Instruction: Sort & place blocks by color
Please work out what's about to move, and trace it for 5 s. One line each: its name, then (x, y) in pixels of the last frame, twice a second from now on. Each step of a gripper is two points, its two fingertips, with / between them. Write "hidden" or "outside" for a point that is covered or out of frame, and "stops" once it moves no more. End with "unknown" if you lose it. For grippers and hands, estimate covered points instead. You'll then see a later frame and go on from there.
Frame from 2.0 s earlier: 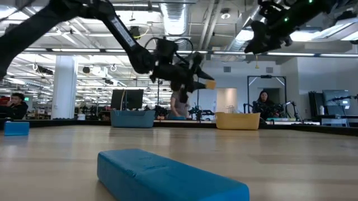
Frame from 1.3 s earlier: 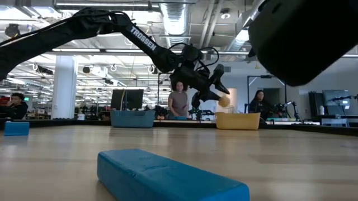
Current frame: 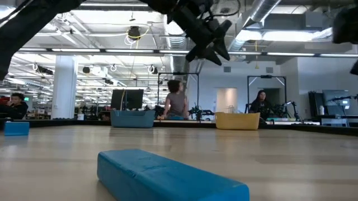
small blue block: hidden hidden hidden hidden hidden (244, 76) (204, 38) (193, 25) (189, 22) (187, 22) (173, 29)
robot's left gripper: (222, 62)/(229, 58) (211, 68)/(220, 65) (173, 57)/(180, 52) (147, 52)/(151, 46) (140, 36)/(145, 27) (171, 32)/(177, 16) (180, 49)/(193, 18) (186, 44)/(199, 11) (193, 29)/(199, 10) (194, 24)/(197, 16) (181, 42)/(183, 37)
robot's right gripper: outside outside outside outside outside (247, 78)/(245, 81) (204, 41)/(205, 44) (192, 27)/(194, 29) (188, 23)/(190, 25) (187, 22)/(189, 22) (187, 22)/(192, 26)

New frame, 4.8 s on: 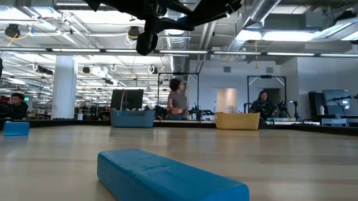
small blue block: (186, 22) (154, 40) (103, 39) hidden hidden hidden hidden hidden hidden hidden hidden
robot's left gripper: (193, 27)/(195, 21) (174, 44)/(176, 39) (106, 45)/(107, 40) outside outside outside outside outside outside (39, 53)/(44, 41) (32, 55)/(42, 43)
robot's right gripper: (187, 22)/(190, 23) (187, 23)/(193, 27) (191, 38)/(201, 46) (176, 47)/(187, 61) (122, 56)/(138, 78) (56, 43)/(79, 68) (50, 19)/(74, 42) (57, 38)/(77, 50) (60, 55)/(80, 68) (49, 67)/(70, 81) (31, 74)/(62, 88)

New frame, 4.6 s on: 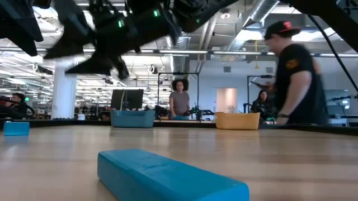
short blue rectangular block: (16, 128) (16, 128) (13, 128) (10, 128) (3, 128) (3, 130) hidden hidden hidden (1, 109) (4, 72)
robot's left gripper: (37, 54)/(42, 42) (31, 55)/(43, 42) (22, 66)/(36, 60) (11, 69)/(27, 62) (4, 70)/(22, 63) outside/(16, 74) outside outside outside outside outside
robot's right gripper: (48, 57)/(70, 72) (27, 76)/(59, 89) (21, 81)/(47, 92) (8, 98)/(34, 105) (5, 123)/(35, 123) outside/(4, 107) outside outside/(19, 122) (17, 116)/(37, 128) (30, 125)/(42, 137) (69, 119)/(77, 134)

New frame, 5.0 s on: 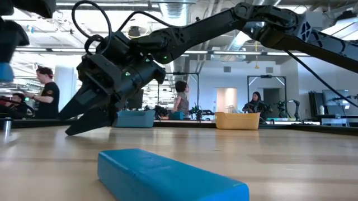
long blue block: (169, 179) (169, 179) (169, 179) (169, 179) (169, 179) (169, 179) (169, 179) (169, 179) (136, 182) (94, 186) (53, 190)
robot's left gripper: outside outside outside outside outside outside (59, 80)/(31, 82) (116, 85)/(107, 90) (96, 109)/(87, 117) (85, 114)/(74, 123) (73, 116)/(62, 126)
robot's right gripper: (69, 119)/(77, 134) (74, 120)/(83, 135) (68, 124)/(79, 136) (71, 129)/(86, 142) (93, 104)/(106, 116) (153, 62)/(158, 69) (178, 50)/(190, 66) (156, 49)/(183, 74) (144, 10)/(225, 82) (116, 69)/(195, 120) outside

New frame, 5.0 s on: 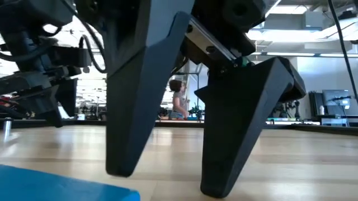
long blue block: (53, 190) (53, 190) hidden (128, 146) (158, 138) (158, 138) (158, 138) (166, 137) (190, 126) (205, 106) (215, 90)
robot's left gripper: (73, 116)/(62, 126) (58, 114)/(46, 125) (49, 115)/(33, 126) (35, 111)/(20, 123) (15, 113)/(1, 124) (17, 114)/(6, 124) (70, 99)/(72, 108) (58, 117)/(60, 125) (109, 72)/(115, 63) (141, 53)/(150, 41) (178, 80)/(188, 64)
robot's right gripper: outside outside/(57, 76) outside (113, 126)/(115, 128) (150, 84)/(166, 90) (148, 106)/(179, 115) (146, 120)/(179, 128) (162, 152)/(185, 154) (185, 133)/(190, 133) (203, 108)/(207, 111) (209, 82)/(210, 89)

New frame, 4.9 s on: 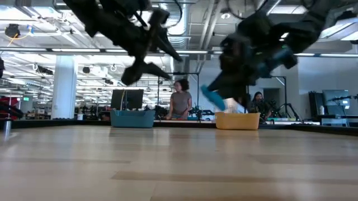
long blue block: (213, 98) (223, 58) (218, 22) (217, 16) (217, 11) (216, 5) (215, 1) stops
robot's left gripper: (172, 76)/(181, 61) (192, 61)/(198, 44) (197, 47)/(203, 26) (210, 23)/(216, 4) (212, 21)/outside (215, 16)/outside (231, 9)/outside (231, 10)/outside (231, 10)/outside (230, 20)/outside (230, 21)/(234, 3)
robot's right gripper: (205, 91)/(207, 97) (219, 49)/(218, 57) (217, 14)/(215, 22) (218, 9)/(216, 17) (219, 0)/(216, 9) outside/(217, 5) outside outside outside outside/(215, 1) outside/(215, 1)

